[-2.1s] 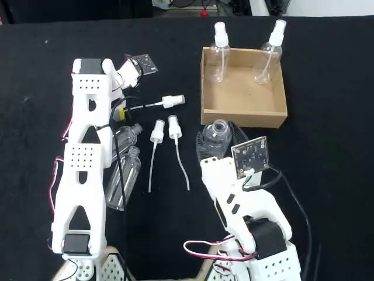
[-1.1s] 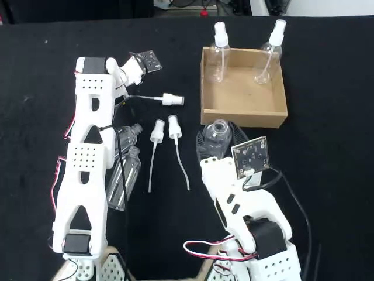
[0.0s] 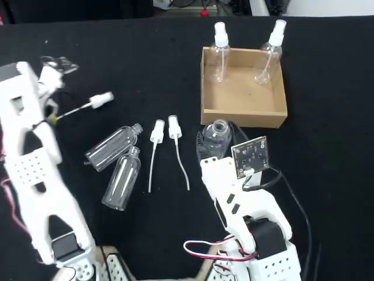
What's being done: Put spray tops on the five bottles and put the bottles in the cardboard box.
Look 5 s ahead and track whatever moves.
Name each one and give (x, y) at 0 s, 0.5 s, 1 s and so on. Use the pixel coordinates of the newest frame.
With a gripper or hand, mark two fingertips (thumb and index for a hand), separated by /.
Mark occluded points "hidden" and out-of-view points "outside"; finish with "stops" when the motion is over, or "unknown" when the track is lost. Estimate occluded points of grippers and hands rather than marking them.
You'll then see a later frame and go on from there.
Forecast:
white spray top: (85, 106) (77, 146) (75, 153) (76, 152) (75, 151) (74, 150) (64, 143) (49, 132) (99, 103) (150, 82) (182, 82)
clear plastic bottle: (216, 142) (216, 142) (216, 142) (216, 142) (216, 142) (216, 142) (216, 142) (216, 142) (203, 150) (191, 153) (187, 156)
left gripper: (53, 118)/(57, 124) (42, 162)/(46, 166) (46, 165)/(63, 162) (70, 146)/(86, 147) (77, 143)/(90, 148) (85, 141)/(94, 149) (78, 130)/(87, 139) (62, 112)/(72, 120) (98, 84)/(121, 89) (140, 57)/(167, 61) (174, 56)/(199, 63)
right gripper: (199, 131)/(230, 121) (199, 131)/(230, 121) (199, 132)/(229, 122) (199, 132)/(229, 122) (199, 132)/(229, 122) (199, 132)/(229, 122) (199, 132)/(229, 122) (199, 132)/(229, 122) (184, 142)/(213, 129) (172, 147)/(200, 131) (167, 152)/(193, 133)

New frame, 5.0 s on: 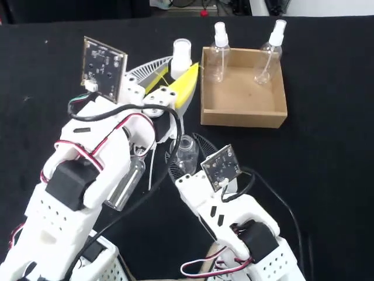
white spray top: (182, 82) (183, 90) (184, 90) (184, 91) (185, 95) (185, 113) (186, 130) (186, 142) (213, 133) (253, 122) (258, 98)
clear plastic bottle: (187, 156) (187, 156) (187, 156) (187, 156) (187, 156) (187, 156) (187, 156) (188, 156) (211, 146) (249, 133) (254, 109)
left gripper: (174, 56)/(199, 63) (172, 66)/(200, 75) (173, 67)/(201, 76) (174, 68)/(201, 76) (175, 71)/(203, 80) (175, 86)/(207, 98) (175, 100)/(212, 116) (149, 99)/(192, 115) (96, 109)/(135, 108) (84, 134)/(118, 127) (84, 141)/(117, 134)
right gripper: (167, 152)/(193, 133) (167, 152)/(193, 133) (167, 152)/(193, 133) (167, 152)/(193, 133) (167, 152)/(194, 133) (168, 151)/(194, 133) (168, 150)/(195, 133) (169, 150)/(196, 132) (194, 138)/(225, 126) (233, 119)/(269, 115) (238, 96)/(274, 94)

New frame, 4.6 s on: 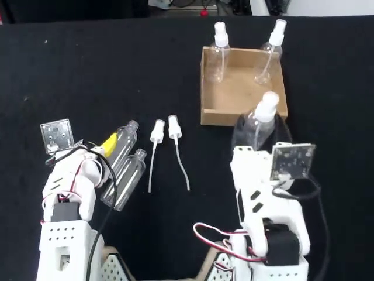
white spray top: (262, 119) (257, 93) (253, 66) (263, 52) (262, 53) (253, 52) (253, 52) (249, 60) (246, 62) (243, 62) (245, 58)
clear plastic bottle: (257, 131) (253, 104) (250, 78) (259, 64) (258, 65) (250, 64) (249, 64) (246, 72) (242, 75) (240, 74) (241, 71)
right gripper: (241, 115)/(278, 113) (237, 91)/(273, 89) (234, 67)/(267, 65) (246, 51)/(277, 52) (245, 53)/(275, 53) (237, 53)/(267, 53) (237, 52)/(266, 53) (234, 59)/(263, 60) (231, 62)/(259, 62) (228, 62)/(256, 62) (229, 58)/(257, 58)

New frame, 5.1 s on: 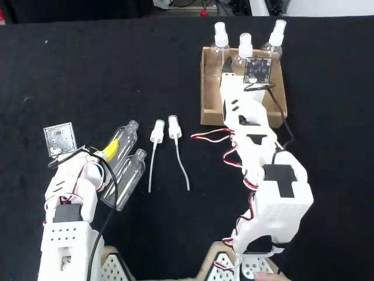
left gripper: (86, 146)/(118, 139) (86, 146)/(118, 139) (86, 146)/(118, 139) (86, 146)/(118, 139) (86, 146)/(118, 139) (86, 145)/(118, 138) (85, 143)/(118, 136) (85, 143)/(118, 136) (67, 148)/(98, 134) (49, 153)/(76, 132) (47, 153)/(72, 131)
right gripper: (230, 57)/(257, 57) (230, 55)/(258, 56) (227, 57)/(255, 56) (227, 56)/(255, 55) (227, 57)/(258, 56) (229, 58)/(264, 59) (232, 57)/(268, 59) (249, 65)/(286, 68) (200, 114)/(234, 107) (143, 163)/(174, 149) (132, 171)/(159, 171)
human hand: (255, 274)/(255, 280) (252, 273)/(252, 280) (248, 270)/(249, 279) (248, 271)/(250, 280) (248, 273)/(250, 280) (248, 273)/(250, 280) outside outside outside outside outside

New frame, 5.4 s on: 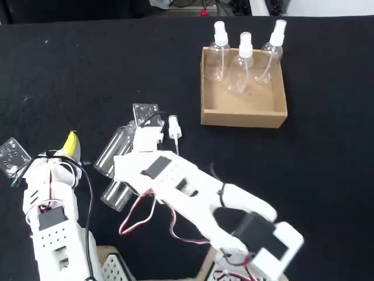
clear plastic bottle: (124, 180) (132, 189) (141, 198) (138, 197) (138, 200) (141, 205) (142, 215) (141, 218) (141, 224) (141, 221) (140, 215)
left gripper: (47, 153)/(72, 131) (47, 153)/(72, 131) (47, 153)/(72, 131) (47, 153)/(72, 131) (47, 153)/(72, 131) (47, 153)/(72, 131) (47, 153)/(72, 131) (47, 153)/(72, 131) (43, 154)/(69, 131) (26, 157)/(50, 132) (11, 160)/(32, 131)
right gripper: (129, 170)/(156, 179) (134, 167)/(161, 172) (143, 161)/(171, 155) (137, 173)/(166, 166) (131, 185)/(160, 181) (131, 187)/(160, 183) (132, 198)/(160, 188) (134, 203)/(162, 192) (135, 215)/(160, 200) (141, 222)/(163, 203) (142, 214)/(165, 195)

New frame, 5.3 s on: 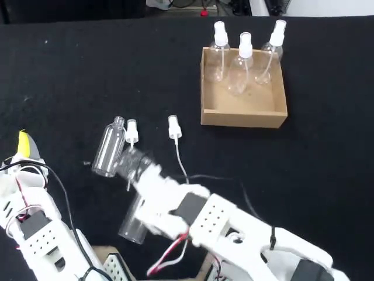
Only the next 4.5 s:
clear plastic bottle: (140, 212) (144, 214) (143, 214) (143, 214) (143, 214) (142, 214) (141, 214) (141, 210) (156, 195) (186, 184)
right gripper: (142, 210)/(166, 190) (142, 191)/(171, 179) (138, 201)/(168, 191) (139, 193)/(169, 192) (138, 192)/(168, 196) (133, 202)/(162, 207) (131, 207)/(157, 212) (130, 204)/(154, 206) (144, 193)/(166, 188) (175, 187)/(193, 173)

